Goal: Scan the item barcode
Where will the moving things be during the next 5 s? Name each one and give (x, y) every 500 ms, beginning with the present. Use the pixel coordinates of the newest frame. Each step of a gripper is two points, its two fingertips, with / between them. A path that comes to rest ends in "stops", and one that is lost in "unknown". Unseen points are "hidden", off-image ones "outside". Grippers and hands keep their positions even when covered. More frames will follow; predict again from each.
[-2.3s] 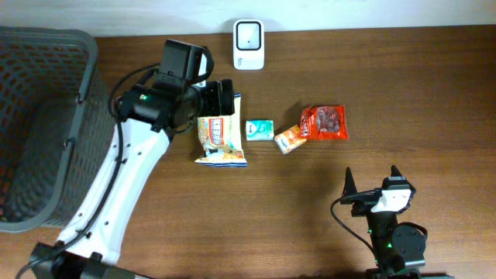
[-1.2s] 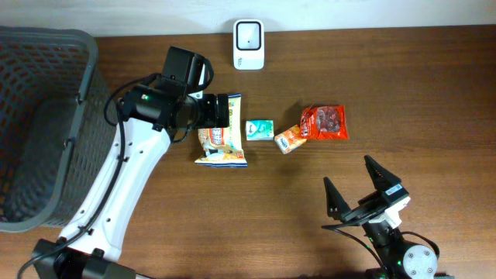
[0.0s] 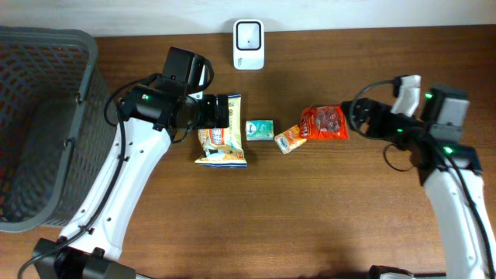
red snack packet: (324, 122) (324, 122) (324, 123) (319, 108) (321, 94) (344, 115) (344, 115) (343, 119) stops
right gripper: (350, 129)/(345, 105) (309, 124)/(308, 103) (301, 126)/(299, 109) (309, 110)/(307, 100) (330, 92)/(328, 87) (396, 125)/(385, 115) (370, 109)/(359, 101) (364, 126)/(352, 115) (368, 112)/(346, 103) (366, 112)/(344, 105) (366, 116)/(341, 110)

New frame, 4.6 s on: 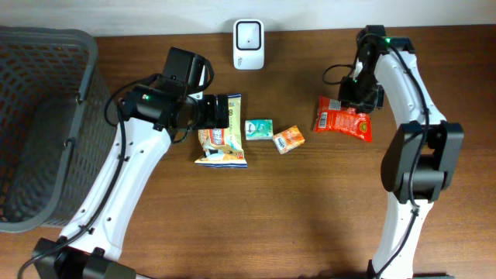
left gripper: (224, 97)/(224, 126) (224, 97)/(224, 126) (224, 97)/(224, 126) (224, 97)/(224, 126) (228, 98)/(228, 128) (230, 102)/(226, 131) (219, 94)/(218, 123) (239, 112)/(230, 140) (248, 119)/(237, 146) (250, 120)/(240, 146) (231, 120)/(228, 143)
right gripper: (366, 112)/(343, 105) (366, 117)/(341, 111) (391, 102)/(345, 88) (453, 124)/(412, 96) (454, 127)/(419, 99) stops

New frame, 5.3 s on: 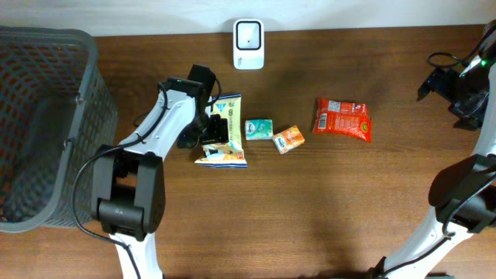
cream snack bag with blue edges: (221, 131) (216, 132) (193, 127) (161, 104) (138, 78) (163, 87) (157, 91) (164, 94) (188, 99) (174, 94) (183, 117)
left gripper: (220, 119)/(221, 142) (214, 123)/(213, 139) (198, 118)/(196, 126) (168, 100)/(166, 107) (139, 83)/(137, 89) (164, 93)/(161, 100) (158, 99)/(156, 106) (166, 104)/(163, 110) (190, 109)/(188, 115) (177, 104)/(175, 112) (194, 117)/(190, 136)

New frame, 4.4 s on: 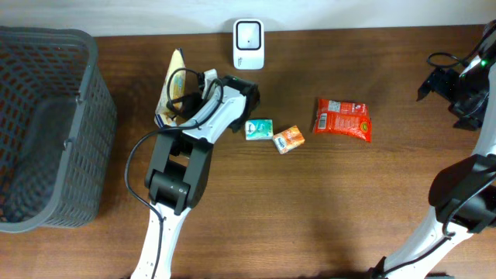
cream snack bag with blue edges: (172, 90) (181, 112) (190, 135) (199, 138) (207, 142) (213, 145) (214, 148) (213, 150) (213, 151) (217, 152) (220, 150)
left gripper: (174, 101)/(172, 107) (191, 115)/(187, 131) (208, 129)/(202, 155) (217, 133)/(206, 149) (226, 137)/(209, 143) (231, 141)/(212, 142) (233, 142)/(213, 145) (235, 141)/(216, 142) (233, 156)/(216, 160) (235, 129)/(216, 128) (232, 135)/(213, 135)

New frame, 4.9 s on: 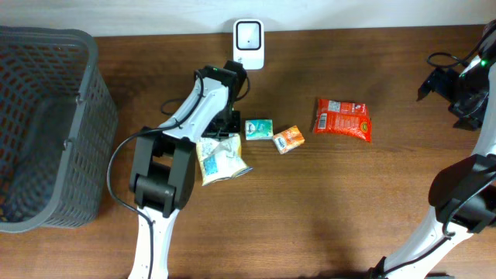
cream snack bag with blue edges: (219, 150) (223, 150) (227, 150) (230, 148) (230, 140) (231, 133) (229, 129) (226, 129) stops
left gripper: (231, 136)/(212, 136) (236, 134)/(218, 133) (242, 132)/(223, 130) (246, 131)/(228, 128) (245, 137)/(228, 134) (244, 143)/(228, 139) (243, 140)/(226, 137) (241, 131)/(222, 131) (240, 112)/(219, 111) (241, 102)/(218, 99) (243, 102)/(219, 98)

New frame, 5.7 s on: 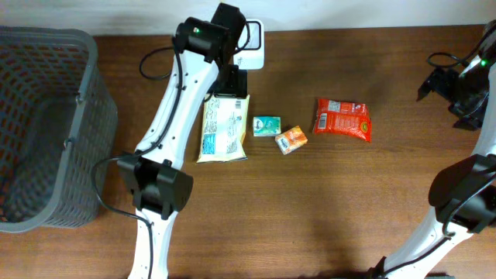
red snack packet: (343, 119) (343, 119) (341, 119) (339, 119) (339, 119) (348, 115) (346, 112) (333, 112) (325, 115) stops
left gripper: (241, 96)/(218, 95) (239, 110)/(217, 108) stops
right gripper: (454, 127)/(418, 100) (443, 121)/(410, 92) (405, 123)/(388, 100) (368, 125)/(365, 108) (356, 123)/(358, 113) (364, 118)/(364, 111) (348, 120)/(343, 110) (315, 126)/(302, 111) (313, 112)/(306, 106) (316, 104)/(310, 101) (321, 98)/(315, 96)

